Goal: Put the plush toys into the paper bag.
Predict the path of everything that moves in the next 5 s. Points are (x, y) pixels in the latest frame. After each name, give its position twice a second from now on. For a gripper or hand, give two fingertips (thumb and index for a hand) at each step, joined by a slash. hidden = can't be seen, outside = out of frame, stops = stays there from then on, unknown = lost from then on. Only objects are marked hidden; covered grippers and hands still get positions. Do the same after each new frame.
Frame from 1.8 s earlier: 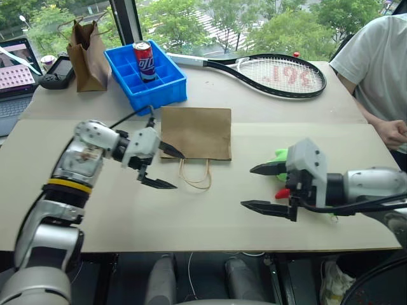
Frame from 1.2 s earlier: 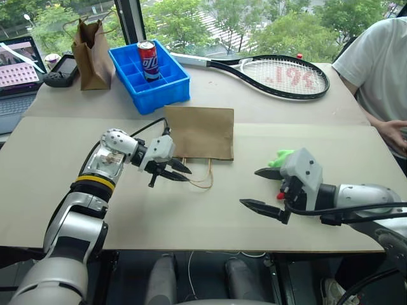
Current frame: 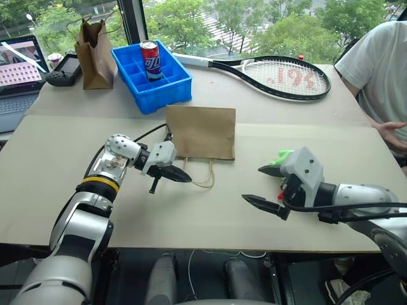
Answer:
brown paper bag: (198, 133) (198, 133) (198, 133) (198, 133) (202, 140) (207, 149) (212, 159) (205, 161) (209, 158) (207, 142) (206, 146)
left gripper: (192, 179)/(191, 181) (193, 172)/(192, 180) (194, 167)/(191, 181) (195, 162)/(191, 182) (203, 162)/(201, 171) (215, 156)/(213, 161) (225, 153)/(225, 155) (236, 137)/(235, 139) (231, 81)/(230, 83) (246, 37)/(246, 39) (240, 67)/(240, 69)
right gripper: (258, 170)/(241, 195) (256, 172)/(239, 198) (253, 176)/(236, 201) (251, 179)/(233, 204) (240, 180)/(227, 198) (226, 181)/(219, 190) (216, 175)/(214, 177) (219, 164)/(218, 166) (216, 169)/(215, 172) (216, 170)/(214, 173) (260, 152)/(247, 160)
human hand: (406, 125)/(406, 147) (406, 124)/(406, 147) (405, 125)/(406, 148) (405, 126)/(406, 148) (403, 125)/(406, 147) (401, 123)/(406, 145) (401, 123)/(406, 144) (399, 123)/(406, 146) (403, 123)/(406, 148) (402, 128)/(401, 155) (404, 127)/(405, 152)

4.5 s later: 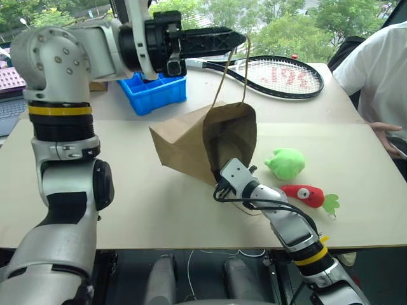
brown paper bag: (207, 142) (206, 146) (206, 151) (205, 151) (205, 154) (205, 156) (206, 153) (211, 158) (213, 163) stops
round green plush toy: (286, 164) (286, 164) (286, 164) (288, 165) (275, 148) (225, 170) (212, 159) (215, 165) (216, 170) stops
red chili plush toy: (307, 197) (307, 197) (307, 197) (307, 197) (307, 197) (307, 197) (307, 197) (307, 197) (307, 197) (296, 183) (281, 166)
left gripper: (246, 37)/(246, 39) (240, 67)/(240, 69) (230, 101)/(230, 103) (235, 91)/(235, 93) (242, 97)/(241, 99) (247, 97)/(247, 98) (247, 95)/(247, 97) (247, 102)/(247, 104) (247, 112)/(247, 114) stops
right gripper: (216, 170)/(214, 173) (260, 152)/(247, 160) (315, 131)/(289, 146) (292, 159)/(279, 168) (280, 143)/(275, 150) (229, 164)/(225, 170) (211, 154)/(207, 161) (264, 164)/(250, 179) (326, 179)/(305, 196) (314, 173)/(302, 185) (296, 161)/(291, 166)
human hand: (402, 128)/(401, 155) (404, 127)/(405, 152) (406, 127)/(406, 147) (406, 125)/(406, 149) (403, 123)/(404, 146) (406, 123)/(406, 148) stops

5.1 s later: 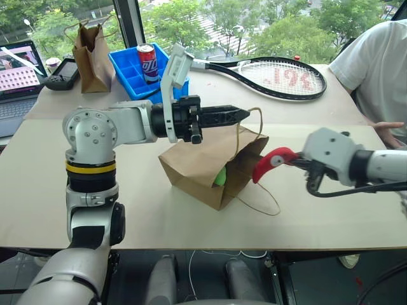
brown paper bag: (214, 165) (211, 156) (209, 148) (213, 157) (213, 157) (213, 156) (210, 149) (209, 144) (212, 152) stops
round green plush toy: (217, 173) (210, 165) (204, 157) (211, 165) (210, 164) (210, 163) (206, 157) (206, 151) (214, 157) stops
red chili plush toy: (279, 162) (233, 163) (222, 154) (228, 162) (227, 173) (226, 172) (224, 162) (219, 147) (214, 145) stops
left gripper: (250, 112)/(250, 114) (252, 110)/(252, 111) (254, 107)/(253, 109) (253, 105)/(252, 107) (251, 102)/(251, 104) (250, 100)/(250, 102) (246, 93)/(245, 95) (231, 82)/(230, 84) (213, 82)/(216, 86) (197, 105)/(205, 117) (176, 144)/(181, 166)
right gripper: (292, 158)/(289, 162) (245, 158)/(243, 162) (231, 148)/(227, 157) (238, 149)/(228, 168) (255, 155)/(239, 179) (258, 187)/(246, 210) (251, 188)/(246, 199) (254, 148)/(253, 150) (251, 127)/(249, 135) (255, 136)/(250, 150) (260, 158)/(256, 164)

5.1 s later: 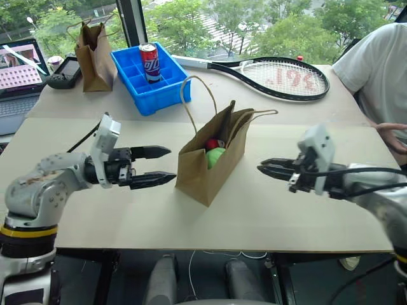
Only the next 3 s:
brown paper bag: (212, 154) (211, 154) (213, 153) (219, 162) (227, 177) stops
red chili plush toy: (214, 147) hidden hidden hidden hidden hidden (230, 174)
left gripper: (172, 151)/(177, 175) (188, 153)/(201, 177) (198, 156)/(204, 166) (199, 158)/(201, 160) (200, 161)/(202, 163) (190, 153)/(190, 167) (159, 140)/(162, 165)
right gripper: (261, 162)/(257, 167) (222, 162)/(222, 164) (212, 161)/(211, 163) (246, 172)/(246, 174) (304, 191)/(303, 193) (312, 192)/(311, 193) (310, 188)/(309, 190)
human hand: (406, 127)/(406, 151) (406, 130)/(405, 153) (406, 132)/(405, 155) (406, 134)/(406, 152) (406, 136)/(406, 148) (406, 131)/(406, 143) (406, 125)/(406, 141)

